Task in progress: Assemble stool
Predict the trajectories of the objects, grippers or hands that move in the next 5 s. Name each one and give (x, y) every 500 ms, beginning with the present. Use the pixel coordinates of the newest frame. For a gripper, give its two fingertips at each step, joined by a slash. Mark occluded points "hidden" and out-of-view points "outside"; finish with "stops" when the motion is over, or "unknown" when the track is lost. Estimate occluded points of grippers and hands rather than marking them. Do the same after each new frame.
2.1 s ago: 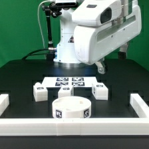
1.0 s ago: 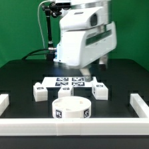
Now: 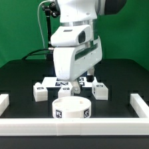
round white stool seat: (72, 108) (72, 108) (71, 108) (71, 108) (74, 107) (79, 107) (92, 110) (109, 113) (118, 112) (119, 113) (119, 113)
gripper: (79, 91)/(89, 82) (72, 101)/(83, 92) (70, 106)/(81, 96) (69, 108)/(80, 98) (71, 106)/(77, 101) (71, 106)/(77, 101) (91, 108)/(96, 103) (111, 112)/(115, 106) (123, 112)/(127, 106) (122, 113)/(128, 105) (120, 107)/(130, 96)

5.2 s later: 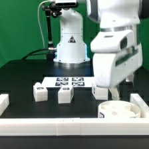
gripper: (117, 97)/(127, 88) (96, 89)/(108, 82) (94, 89)/(110, 82) (87, 90)/(109, 87) (89, 89)/(112, 88) (94, 88)/(117, 88) (92, 87)/(114, 87) (86, 87)/(109, 88) (87, 86)/(109, 86) (89, 90)/(110, 90) (90, 90)/(111, 90)

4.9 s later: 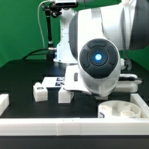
white stool leg: (100, 90) (100, 90) (99, 86) (99, 78) (101, 73) (103, 70) (106, 73) (111, 75) (115, 77) (120, 79) (129, 84)
gripper: (90, 90)/(111, 90) (96, 90)/(108, 90) (95, 90)/(106, 90) (93, 73)/(104, 72) (95, 77)/(107, 76) (97, 68)/(110, 67) (98, 71)/(111, 70) (104, 69)/(119, 68) (110, 70)/(125, 69) (111, 71)/(125, 70) (121, 77)/(134, 76)

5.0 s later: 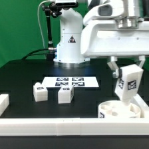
round white stool seat: (119, 113) (119, 113) (119, 113) (118, 112) stops
white stool leg: (129, 84) (130, 87) (131, 91) (130, 94) (129, 96) (128, 98) stops
gripper: (121, 77)/(134, 76) (120, 80)/(133, 80) (124, 82)/(137, 81) (124, 87)/(136, 86) (123, 89)/(135, 88) (120, 90)/(132, 90) (113, 85)/(137, 84) (114, 74)/(138, 73) (114, 76)/(138, 74) (118, 78)/(141, 75) (120, 80)/(138, 75)

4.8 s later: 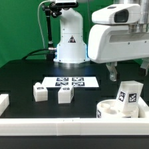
round white stool seat: (118, 111) (118, 111) (118, 111) (118, 111) (118, 111) (118, 111) (117, 111) (112, 110) (112, 111) (113, 111) (114, 111)
white stool leg: (129, 98) (129, 98) (129, 98) (129, 98) (129, 98) (129, 98) (128, 99) (121, 99) (121, 99) (120, 99) (119, 100)
gripper: (118, 80)/(139, 76) (122, 81)/(133, 75) (128, 82)/(128, 76) (133, 86)/(122, 78) (137, 90)/(121, 82) (131, 90)/(122, 85) (129, 90)/(122, 85) (118, 90)/(118, 86) (115, 89)/(121, 87) (114, 89)/(124, 87) (109, 89)/(124, 88)

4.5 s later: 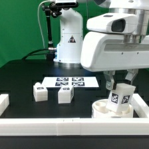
round white stool seat: (113, 111) (114, 111) (115, 112) (117, 112) (118, 112) (120, 112) stops
white stool leg: (120, 99) (119, 100) (118, 100) (120, 100) (125, 100) (130, 100) stops
gripper: (114, 89)/(124, 87) (109, 89)/(124, 88) (110, 89)/(126, 90) (116, 89)/(130, 90) (126, 88)/(137, 91) (135, 88)/(140, 92) (136, 87)/(140, 94) (132, 82)/(147, 87) (129, 80)/outside (125, 82)/outside (124, 84)/outside

